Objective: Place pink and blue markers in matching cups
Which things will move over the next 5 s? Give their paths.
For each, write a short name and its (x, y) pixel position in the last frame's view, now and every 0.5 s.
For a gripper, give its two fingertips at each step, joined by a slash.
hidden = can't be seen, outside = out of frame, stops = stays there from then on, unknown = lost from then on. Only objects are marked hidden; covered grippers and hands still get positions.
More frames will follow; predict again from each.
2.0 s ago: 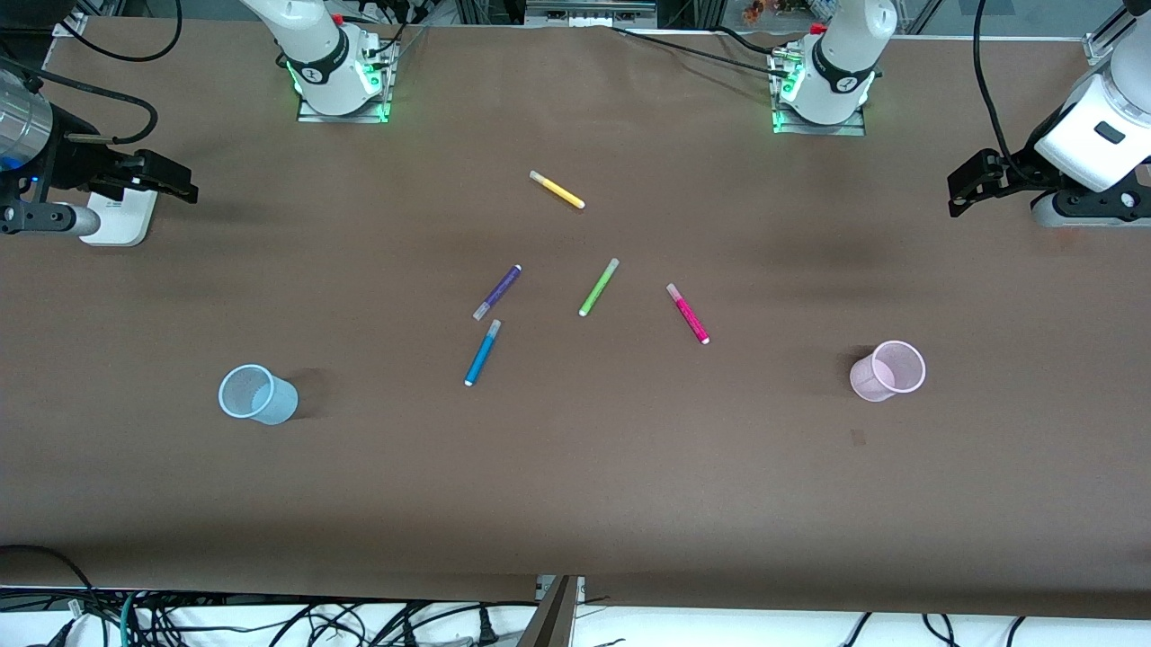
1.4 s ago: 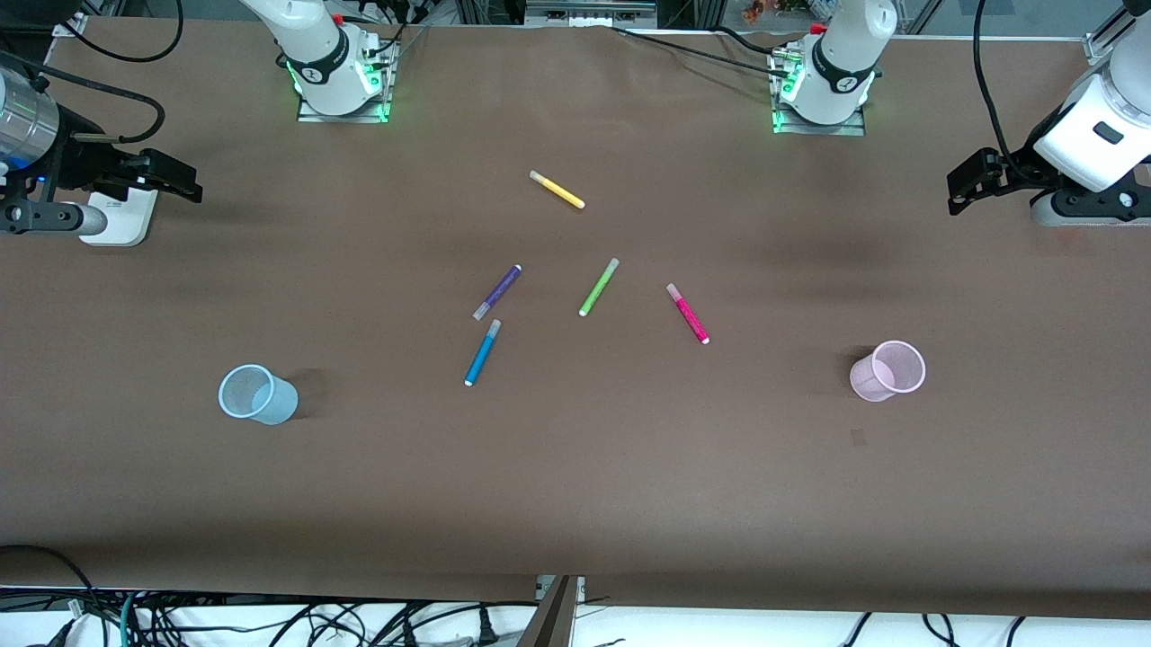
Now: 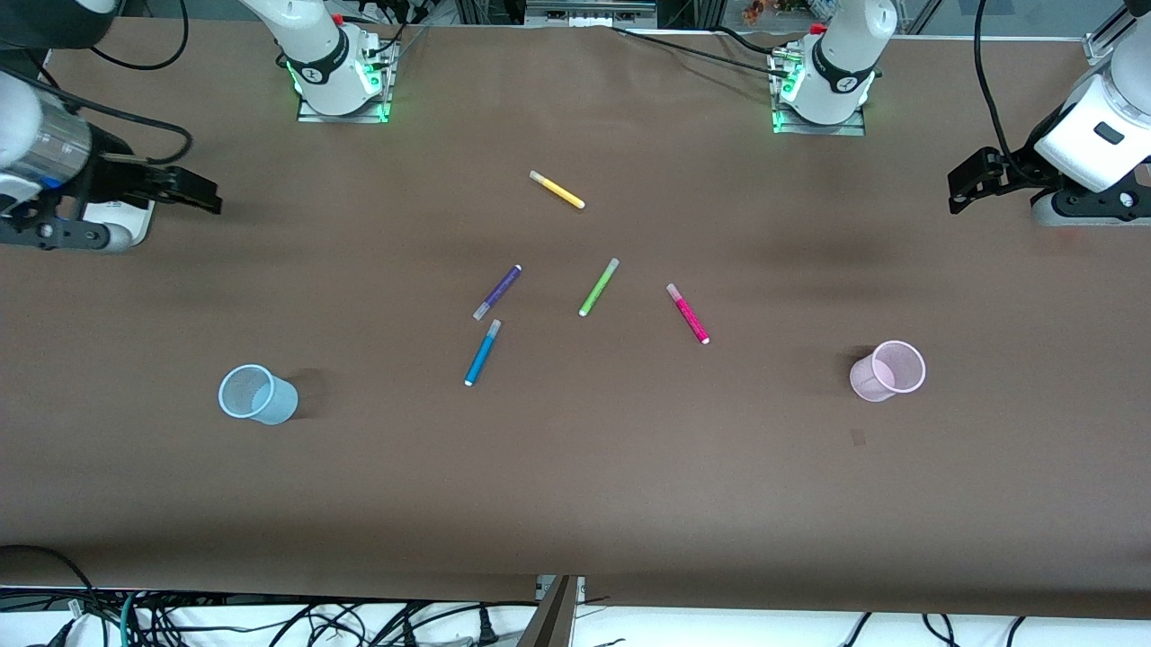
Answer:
blue marker: (482, 352) (482, 352) (482, 352) (482, 352) (482, 352) (482, 352) (474, 354) (451, 358) (429, 363) (354, 360) (270, 346)
pink marker: (687, 313) (687, 313) (687, 313) (687, 313) (687, 313) (687, 313) (686, 313) (684, 316) (682, 318) (727, 313) hidden
robot's left gripper: (954, 207)/(1030, 207) (949, 206)/(1025, 206) (904, 207)/(971, 210) (808, 266)/(865, 265) (710, 294)/(760, 288) (661, 293)/(706, 280) (647, 298)/(690, 283) (652, 299)/(681, 288) (663, 295)/(671, 292) (708, 283)/(716, 279) (807, 287)/(817, 285)
robot's right gripper: (149, 203)/(216, 208) (261, 246)/(323, 257) (362, 293)/(416, 308) (425, 312)/(472, 329) (446, 329)/(491, 344) (457, 342)/(499, 357) (466, 346)/(496, 357) (473, 354)/(481, 357) (428, 362)/(436, 366) (351, 357)/(358, 362) (268, 344)/(273, 349)

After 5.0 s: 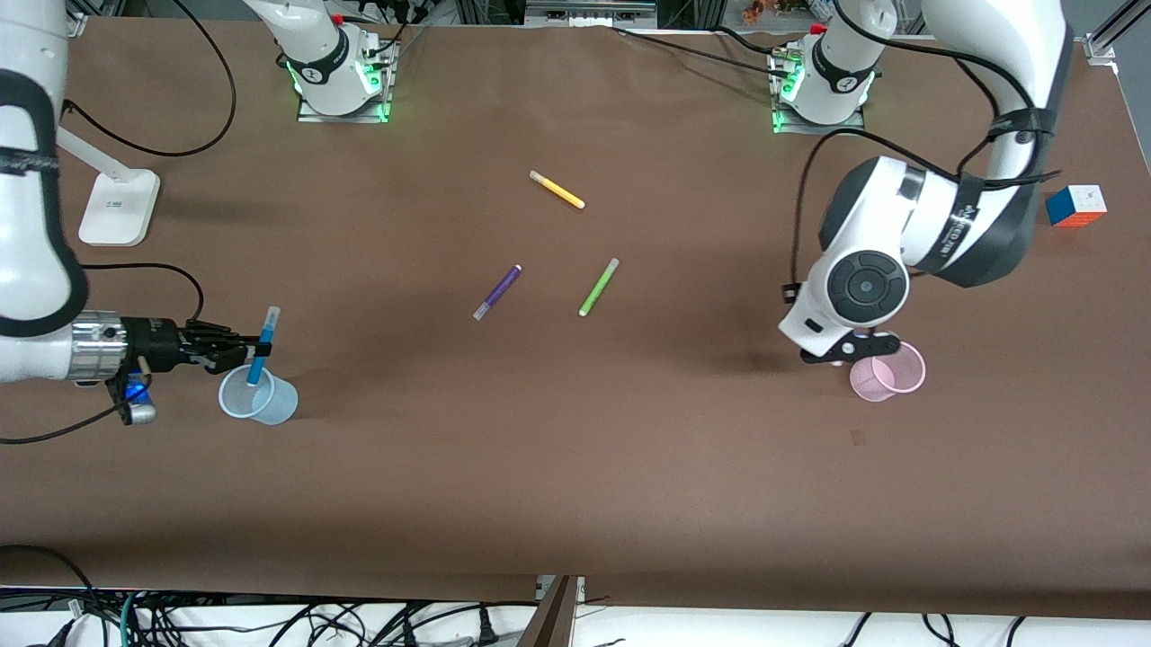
blue marker: (263, 345) (253, 353) (253, 364) (255, 374) (259, 385) stops
pink marker: hidden (870, 358) hidden hidden hidden (894, 359) stops
robot's left gripper: (819, 288)/(830, 287) (911, 307)/(922, 311) (942, 317)/(951, 323) (924, 311)/(955, 329) (893, 306)/(949, 328) (877, 309)/(937, 319) (901, 295)/(970, 303) (983, 261)/(1061, 260) (997, 249)/(1078, 247) (988, 217)/(1068, 215) (981, 222)/(1058, 220)
robot's right gripper: (265, 344)/(269, 349) (258, 348)/(259, 353) (253, 365)/(254, 369) (253, 370)/(255, 377) (240, 371)/(242, 389) (198, 352)/(224, 361) (170, 282)/(222, 282) (122, 221)/(191, 225) (121, 216)/(194, 220) (120, 219)/(192, 223) (102, 213)/(176, 214)

